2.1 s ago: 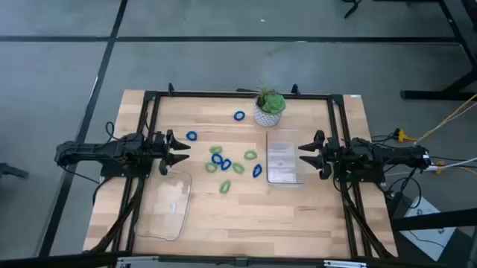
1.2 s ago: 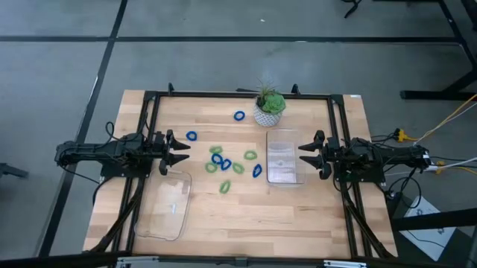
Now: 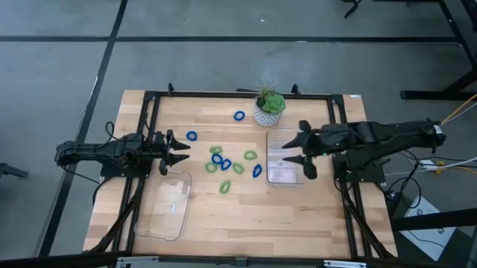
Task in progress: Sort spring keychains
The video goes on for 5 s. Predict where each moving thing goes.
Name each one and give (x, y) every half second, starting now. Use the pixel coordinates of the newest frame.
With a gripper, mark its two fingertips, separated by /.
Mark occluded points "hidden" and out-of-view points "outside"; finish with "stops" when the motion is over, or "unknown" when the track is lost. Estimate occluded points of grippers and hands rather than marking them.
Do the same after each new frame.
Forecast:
robot's right gripper: (282, 159)/(281, 148) (257, 173)/(257, 163) (241, 183)/(238, 172) (235, 180)/(233, 170) (238, 173)/(235, 163) (242, 175)/(238, 166) (240, 177)/(237, 168) (239, 177)/(237, 169) (239, 174)/(238, 174) (234, 170)/(234, 170) (228, 159)/(228, 159)

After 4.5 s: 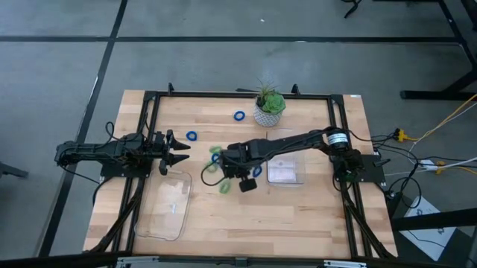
green spring keychain: hidden hidden hidden (254, 150) (273, 134) (290, 127) (288, 137) (285, 143) (288, 151) (285, 155) (278, 166)
robot's right gripper: (234, 170)/(234, 170) (228, 159)/(228, 159) (251, 155)/(251, 155) (261, 149)/(261, 148) (276, 136)/(276, 135) (295, 128)/(295, 128) (289, 138)/(290, 137) (285, 146)/(286, 145) (286, 155)/(286, 154) (285, 157)/(286, 154) (278, 158)/(280, 151)

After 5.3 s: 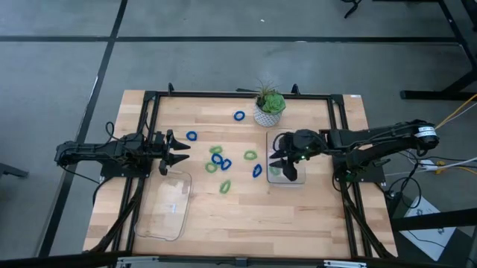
robot's right gripper: (268, 163)/(269, 157) (263, 161)/(262, 154) (250, 162)/(250, 155) (248, 167)/(247, 160) (250, 172)/(249, 165) (250, 164)/(249, 157) (250, 160)/(250, 154) (244, 160)/(243, 154) (246, 159)/(245, 154) (248, 157)/(248, 155) (245, 153)/(245, 153)

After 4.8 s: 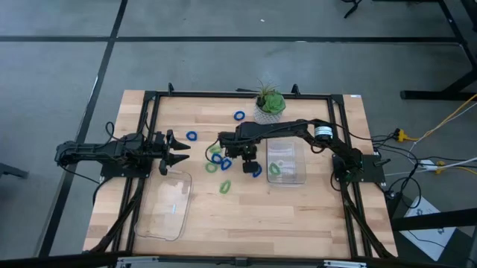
robot's right gripper: (248, 154)/(248, 154) (241, 153)/(241, 153) (244, 150)/(244, 149) (254, 143)/(254, 143) (266, 138)/(266, 138) (278, 136)/(278, 136) (287, 146)/(287, 146) (282, 159)/(282, 158) (282, 166)/(282, 164) (280, 167)/(280, 165) (280, 169)/(281, 164)

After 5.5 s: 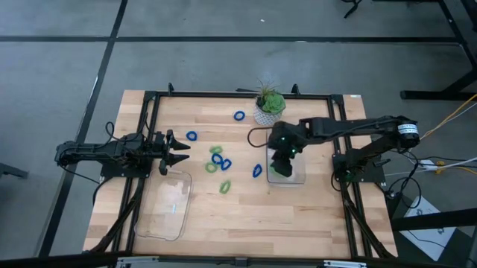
robot's right gripper: (270, 164)/(271, 158) (259, 164)/(258, 157) (250, 182)/(248, 174) (240, 192)/(237, 184) (231, 195)/(227, 188) (228, 197)/(223, 191) (225, 193)/(221, 186) (227, 190)/(224, 185) (227, 188)/(227, 187) (226, 192)/(226, 192) (220, 192)/(220, 192)

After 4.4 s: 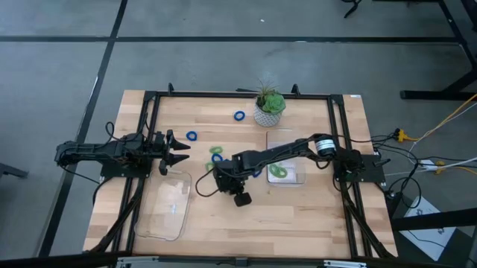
green spring keychain: hidden hidden (221, 186) (233, 181) (253, 170) (267, 162) (277, 160) (283, 160) (280, 169) (274, 178) (274, 178)
robot's right gripper: (229, 193)/(229, 193) (221, 193)/(221, 193) (223, 189)/(222, 189) (236, 184)/(236, 184) (256, 174)/(256, 174) (270, 166)/(270, 166) (281, 163)/(281, 163) (283, 163)/(283, 162) (282, 165)/(281, 163) (276, 167)/(276, 162) (265, 163)/(264, 158)

